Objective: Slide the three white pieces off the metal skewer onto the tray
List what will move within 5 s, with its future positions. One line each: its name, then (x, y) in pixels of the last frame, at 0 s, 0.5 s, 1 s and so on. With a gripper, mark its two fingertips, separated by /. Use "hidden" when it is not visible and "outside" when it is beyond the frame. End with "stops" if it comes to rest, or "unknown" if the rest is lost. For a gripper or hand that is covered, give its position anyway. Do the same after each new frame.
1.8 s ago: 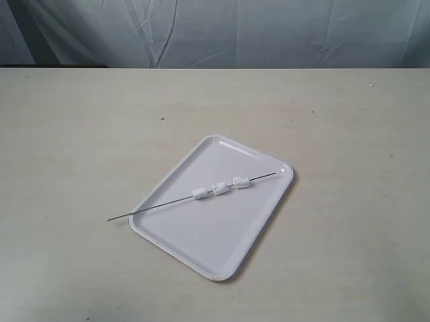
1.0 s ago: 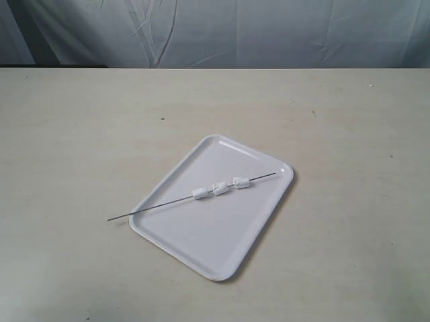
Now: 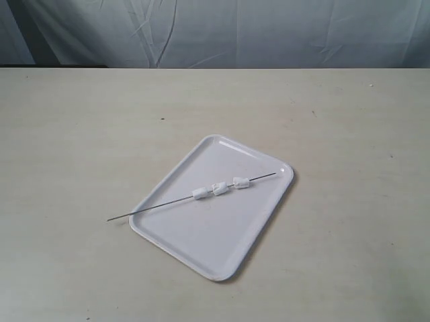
white soft piece: (241, 182) (241, 182) (241, 182) (241, 182) (241, 182) (241, 182) (241, 182) (241, 182) (241, 182) (243, 186) (245, 191)
robot's left gripper: outside outside outside outside (18, 182)/(18, 183) (66, 192)/(66, 192) (139, 214)/(139, 214) (147, 196)/(152, 207) (158, 194)/(163, 209) (166, 201)/(169, 216) (165, 215)/(166, 218)
robot's right gripper: outside outside outside outside outside outside outside (400, 182)/(400, 182) (339, 208)/(357, 206) (329, 221)/(355, 219) (329, 222)/(356, 220)

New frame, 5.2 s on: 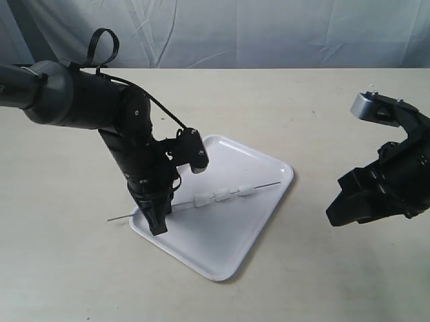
metal skewer: (194, 201) (167, 203) (165, 153) (168, 122) (173, 157) (179, 209) (189, 243) (201, 233) (201, 239) (190, 288) (185, 279)
white soft piece: (245, 191) (218, 172) (220, 109) (212, 53) (204, 85) (196, 138) (200, 175) (212, 167) (216, 156) (222, 147) (215, 173)
white soft piece: (222, 195) (197, 185) (196, 126) (194, 80) (191, 114) (189, 167) (194, 203) (207, 194) (207, 200) (198, 251) (192, 241)
white soft piece: (202, 200) (179, 197) (178, 142) (181, 104) (183, 139) (184, 191) (192, 228) (203, 219) (203, 225) (191, 279) (187, 267)
robot's left gripper: (165, 215)/(165, 217) (148, 222)/(149, 223) (149, 175)/(150, 176) (160, 144)/(161, 145) (186, 259)/(187, 259) (186, 250)/(187, 250) (197, 285)/(198, 284) (207, 269)/(208, 269) (208, 267)/(209, 266) outside outside
robot's right gripper: (329, 222)/(355, 220) (326, 192)/(354, 191) (323, 183)/(350, 183) (316, 173)/(343, 175) (272, 117)/(292, 130) (216, 139)/(234, 156) (207, 170)/(226, 185) (199, 164)/(218, 176) (205, 167)/(212, 172) (211, 167)/(218, 171) (207, 158)/(220, 164)

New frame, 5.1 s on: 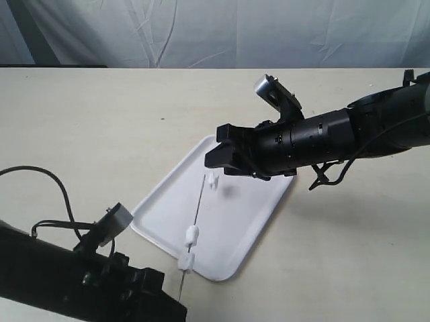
metal skewer: (184, 274) (196, 231) (197, 228) (196, 227) (197, 227) (198, 227) (198, 232) (194, 257) (186, 279) (194, 233) (193, 221)
white soft piece: (213, 180) (200, 197) hidden hidden hidden hidden hidden (200, 198) (200, 198) (198, 198) hidden
white soft piece: (191, 235) (200, 192) (200, 190) (199, 189) (200, 189) (201, 189) (203, 189) hidden (212, 194) (205, 191) hidden
white soft piece: (186, 262) (196, 216) (198, 211) (197, 210) (197, 210) (199, 211) (200, 216) (196, 240) (188, 265) (196, 217) (195, 200)
robot's left gripper: (187, 321)/(188, 321) (201, 268)/(202, 268) (205, 262)/(206, 261) (204, 261)/(205, 260) (204, 261)/(205, 261) (205, 262)/(206, 261) (207, 263)/(208, 263) (200, 305)/(201, 305) outside (208, 261)/(209, 261) (202, 246)/(203, 246)
robot's right gripper: (204, 160)/(223, 169) (190, 169)/(210, 181) (183, 185)/(204, 194) (190, 190)/(204, 196) (189, 193)/(203, 198) (190, 193)/(203, 198) (193, 192)/(205, 197) (199, 169)/(211, 172) (207, 169)/(223, 172) (187, 185)/(206, 191) (183, 191)/(202, 198)

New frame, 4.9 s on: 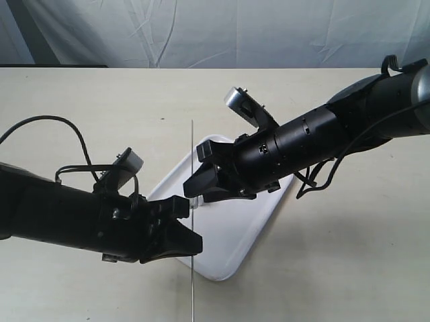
metal skewer: (193, 221) (196, 221) (197, 220) (199, 220) (199, 221) (199, 234) (188, 279) (186, 279) (199, 238) (206, 235) (224, 233)
white soft piece: (195, 200) (197, 200) (198, 199) (199, 199) (201, 198) (202, 197) hidden (225, 176) (232, 206) stops
robot's left gripper: (203, 247)/(204, 247) (206, 248)/(207, 248) (207, 249)/(207, 248) (208, 245)/(209, 245) (208, 246)/(209, 245) (211, 248)/(212, 248) outside outside (211, 254)/(212, 253) (212, 257)/(213, 256) (215, 253)/(221, 250)
robot's right gripper: (183, 190)/(202, 197) (183, 193)/(203, 199) (185, 195)/(203, 201) (189, 198)/(201, 201) (190, 197)/(203, 200) (193, 194)/(204, 197) (209, 177)/(220, 179) (204, 164)/(227, 167) (196, 136)/(217, 139) (197, 112)/(220, 113) (196, 122)/(219, 123)

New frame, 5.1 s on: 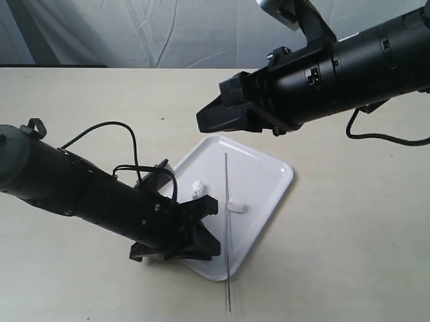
robot's left gripper: (215, 254)/(223, 250) (214, 239)/(218, 238) (160, 186)/(160, 186) (34, 148)/(34, 148) outside outside outside outside outside stops
robot's right gripper: (196, 123)/(219, 123) (217, 100)/(242, 95) (295, 68)/(312, 61) (397, 77)/(397, 77) outside outside outside outside outside outside outside

